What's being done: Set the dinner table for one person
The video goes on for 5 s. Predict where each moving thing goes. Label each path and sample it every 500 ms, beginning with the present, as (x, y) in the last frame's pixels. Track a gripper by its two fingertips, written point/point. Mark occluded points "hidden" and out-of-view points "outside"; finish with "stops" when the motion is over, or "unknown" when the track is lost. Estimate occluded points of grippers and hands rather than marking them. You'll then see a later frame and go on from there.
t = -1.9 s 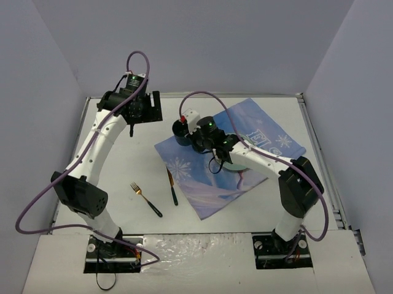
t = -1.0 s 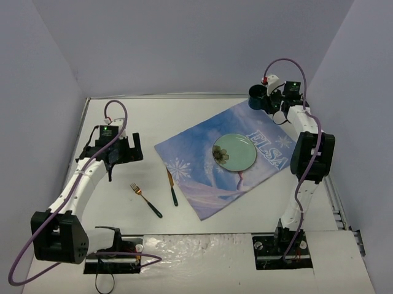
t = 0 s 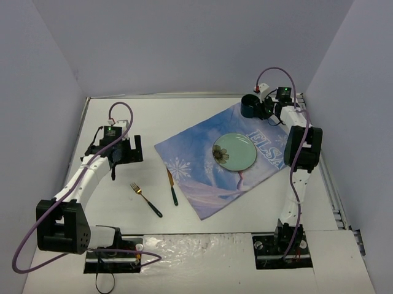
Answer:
gold fork with green handle: (146, 200) (146, 200) (146, 200) (146, 200) (146, 200) (146, 200) (146, 200) (150, 190) (173, 172) (197, 172) (203, 176)
robot's left gripper: (121, 160)/(141, 157) (120, 160)/(141, 158) (121, 160)/(141, 158) (116, 160)/(137, 156) (105, 171)/(126, 162) (97, 179)/(119, 168) (92, 179)/(115, 168) (95, 179)/(118, 169) (100, 179)/(122, 171) stops
robot's right gripper: (254, 112)/(255, 112) (255, 112)/(256, 112) (253, 114)/(261, 108) (251, 99)/(267, 90) (191, 143)/(208, 133) (157, 196)/(170, 181) (148, 211)/(157, 200) (156, 204)/(157, 203) (172, 181)/(173, 181) (206, 180)/(207, 179) (206, 181)/(207, 181)

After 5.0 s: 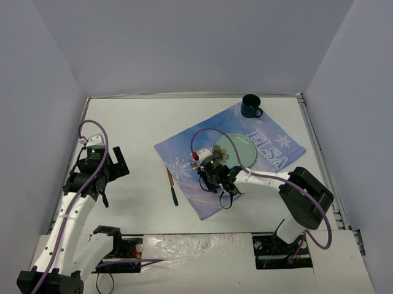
gold knife with green handle: (173, 187) (173, 187) (173, 187) (173, 187) (173, 187) (173, 187) hidden hidden (266, 146) (267, 143) (268, 141)
robot's right gripper: (206, 181)/(207, 181) (206, 181)/(207, 180) (195, 179)/(206, 172) (167, 191)/(177, 185) (168, 192)/(175, 188) (168, 191)/(171, 189) (171, 189)/(172, 188) (224, 145)/(225, 144) (268, 148)/(269, 148) (270, 145)/(271, 145) (268, 141)/(268, 141)

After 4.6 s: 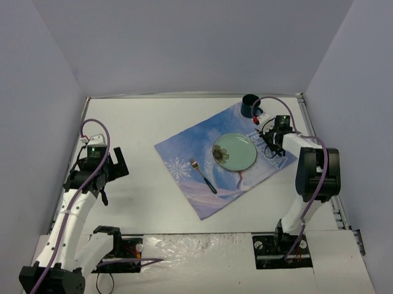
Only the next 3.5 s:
robot's left gripper: (100, 177)/(122, 169) (100, 177)/(122, 170) (99, 177)/(122, 170) (99, 177)/(121, 170) (95, 164)/(119, 156) (80, 153)/(107, 147) stops
robot's right gripper: (269, 145)/(270, 144) (268, 142)/(269, 141) (271, 142)/(271, 141) (269, 143)/(276, 138) (289, 109)/(315, 104) (308, 118)/(338, 126) (317, 135)/(348, 146) (319, 137)/(349, 149)

